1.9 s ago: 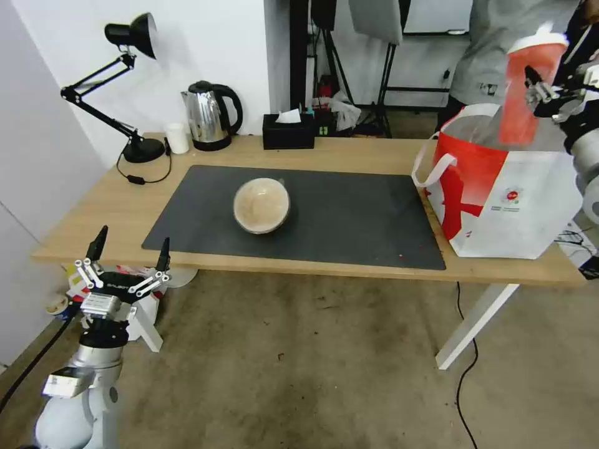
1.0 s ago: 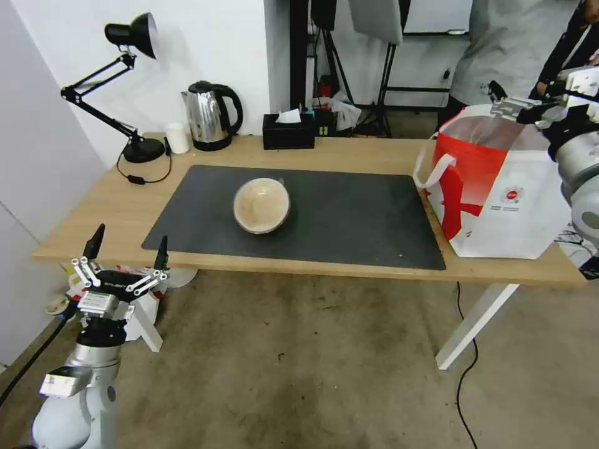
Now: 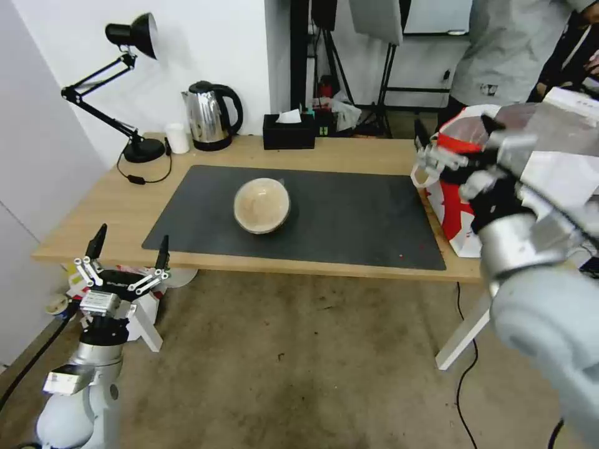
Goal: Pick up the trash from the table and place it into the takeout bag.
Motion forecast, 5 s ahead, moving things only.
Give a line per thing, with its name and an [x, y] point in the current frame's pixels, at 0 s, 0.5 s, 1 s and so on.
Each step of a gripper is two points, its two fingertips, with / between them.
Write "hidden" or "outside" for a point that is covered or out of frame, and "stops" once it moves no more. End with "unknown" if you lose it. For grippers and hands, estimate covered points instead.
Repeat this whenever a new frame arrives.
robot's left gripper: [107, 226]/[166, 237] [110, 226]/[168, 236] [109, 226]/[167, 237] [108, 227]/[166, 237] [106, 229]/[164, 239] [104, 229]/[162, 239] [102, 228]/[161, 238] [104, 228]/[163, 240] [99, 206]/[158, 232] [121, 188]/[171, 223] [156, 179]/[193, 218]
robot's right gripper: [482, 117]/[417, 123] [490, 190]/[423, 187] [483, 230]/[414, 226] [469, 266]/[400, 263] [461, 270]/[392, 269] stops

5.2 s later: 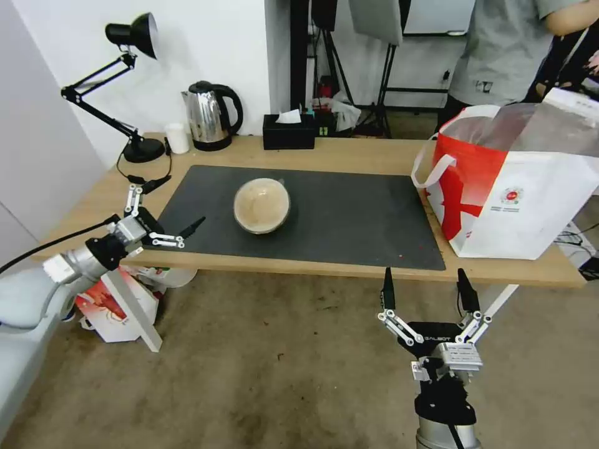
robot's left gripper: [170, 179]/[202, 218] [188, 180]/[211, 221] [206, 190]/[223, 231] [225, 195]/[238, 235] [227, 197]/[237, 236] [223, 196]/[231, 235] [220, 190]/[229, 229] [221, 181]/[230, 220] [227, 185]/[235, 224] stops

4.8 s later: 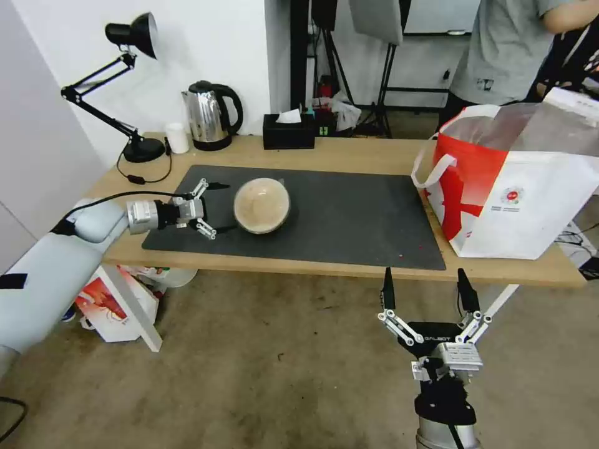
beige paper bowl: [261, 206] [261, 206] [265, 202] [257, 189] [260, 180] [269, 171] [290, 156] [324, 126] [378, 100] [434, 93] [469, 86]
robot's left gripper: [229, 188]/[235, 225] [232, 190]/[237, 224] [237, 195]/[240, 210] [240, 203]/[240, 204] [238, 200]/[238, 200] [248, 175]/[248, 176] [266, 161]/[266, 161] [282, 137]/[282, 137] [360, 85]/[360, 86] [410, 79]/[410, 80] [448, 67]/[448, 67]

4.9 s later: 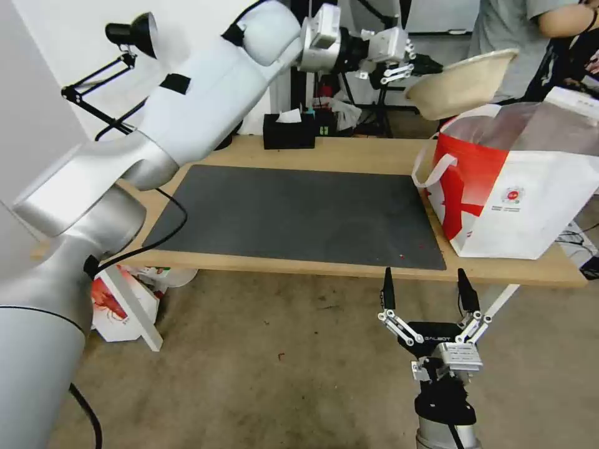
beige paper bowl: [461, 85] [501, 91] [503, 111] [496, 121] [505, 125] [510, 150] hidden hidden hidden hidden hidden
robot's left gripper: [442, 68]/[442, 69] [484, 74]/[484, 74] [487, 95]/[487, 95] [480, 107]/[480, 107] [482, 107]/[482, 108] [489, 87]/[482, 122] [483, 76]/[471, 133] [448, 61]/[443, 119] [403, 47]/[408, 103] [370, 39]/[384, 94] [302, 32]/[329, 82]

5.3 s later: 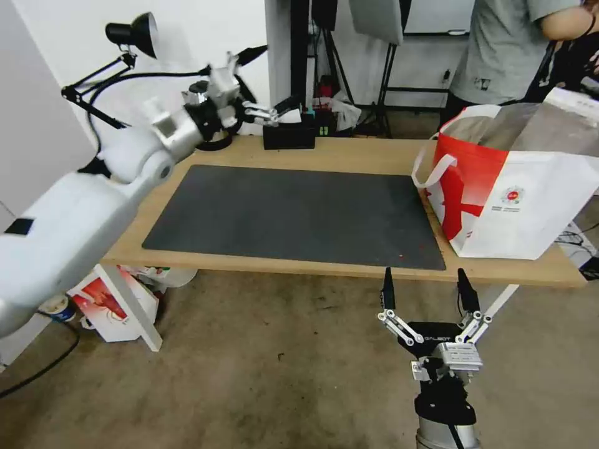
robot's left gripper: [267, 49]/[299, 94] [204, 53]/[249, 93] [148, 71]/[205, 101] [134, 96]/[197, 123] [131, 127]/[194, 149] [118, 161]/[182, 177] [119, 187]/[184, 202] [109, 216]/[176, 229] [119, 223]/[185, 237] [142, 233]/[203, 246] [136, 244]/[197, 255]

